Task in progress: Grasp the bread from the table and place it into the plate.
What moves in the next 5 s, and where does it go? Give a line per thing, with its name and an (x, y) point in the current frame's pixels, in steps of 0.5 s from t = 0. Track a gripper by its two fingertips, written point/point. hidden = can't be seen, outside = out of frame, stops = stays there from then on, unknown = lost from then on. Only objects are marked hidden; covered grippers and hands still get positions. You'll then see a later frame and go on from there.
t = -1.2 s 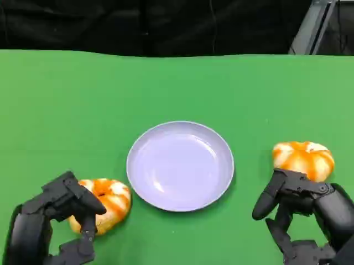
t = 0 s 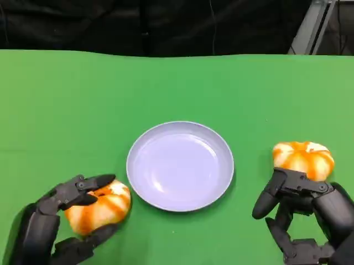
orange striped bread: (99, 206) (98, 205) (98, 205) (96, 191) (106, 157) (153, 136) (182, 142) (180, 171) stops
left gripper: (117, 226)/(115, 177) (111, 230)/(112, 183) (105, 234)/(109, 189) (103, 211)/(107, 180) (112, 184)/(116, 156) (152, 165)/(161, 137) (181, 164)/(192, 134) (174, 181)/(194, 132) (158, 189)/(177, 140) (133, 208)/(147, 168) (106, 214)/(126, 200)
right gripper: (267, 219)/(255, 216) (264, 218)/(253, 216) (261, 217)/(250, 215) (261, 217)/(250, 216) (259, 218)/(248, 216) (261, 219)/(250, 217) (261, 220)/(250, 219) (261, 221)/(249, 220) (261, 223)/(250, 222) (264, 223)/(251, 222) (270, 220)/(257, 219)

